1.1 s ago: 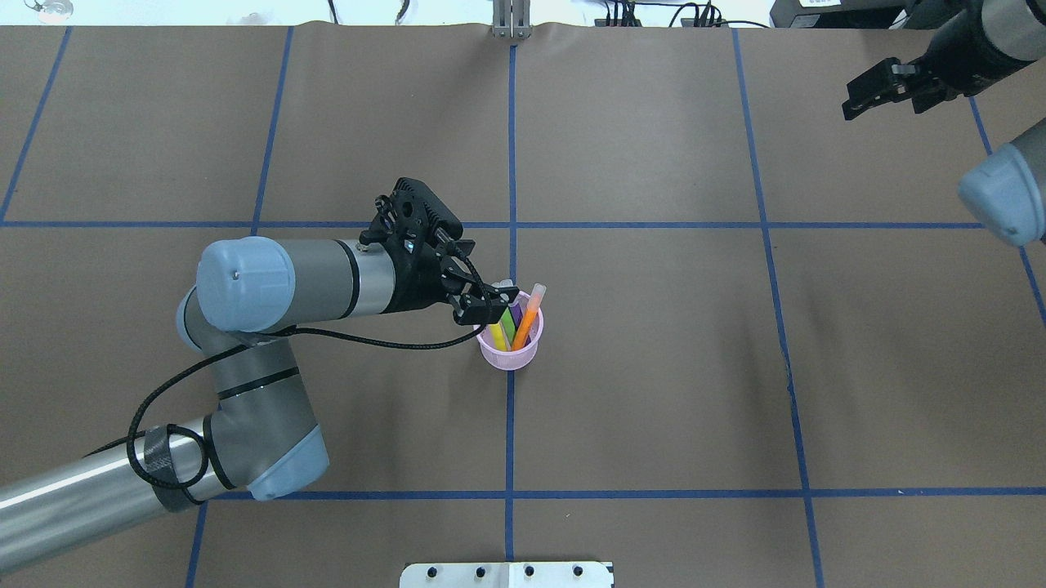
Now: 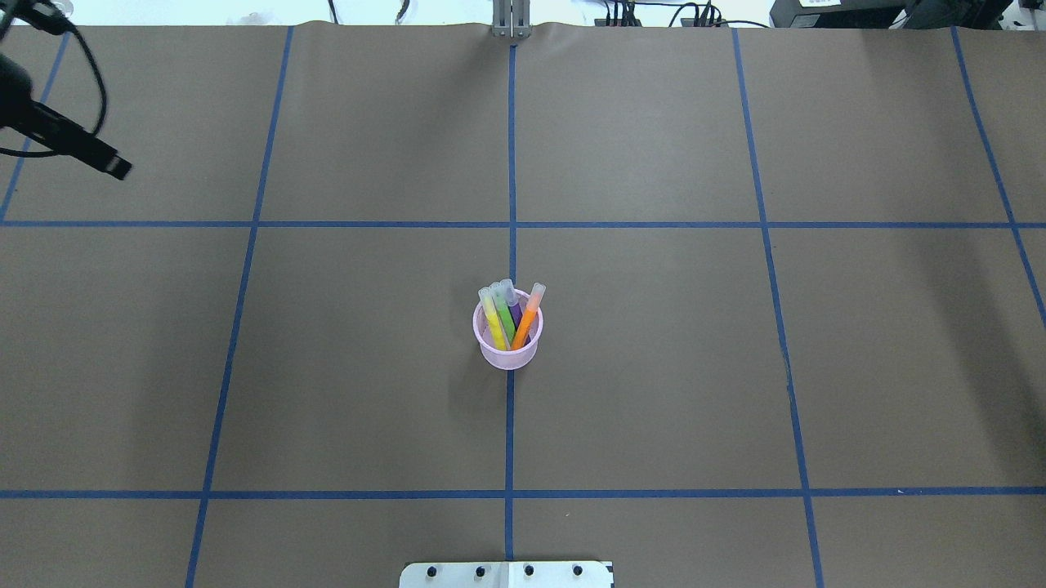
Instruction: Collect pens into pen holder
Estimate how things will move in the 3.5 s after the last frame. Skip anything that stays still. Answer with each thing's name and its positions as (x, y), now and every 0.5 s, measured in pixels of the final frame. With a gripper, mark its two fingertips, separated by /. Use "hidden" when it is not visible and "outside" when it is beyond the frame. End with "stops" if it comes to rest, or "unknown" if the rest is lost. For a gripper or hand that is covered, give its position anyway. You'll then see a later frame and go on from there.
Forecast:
robot's left gripper: (86, 145)/(139, 174) outside outside outside outside stops

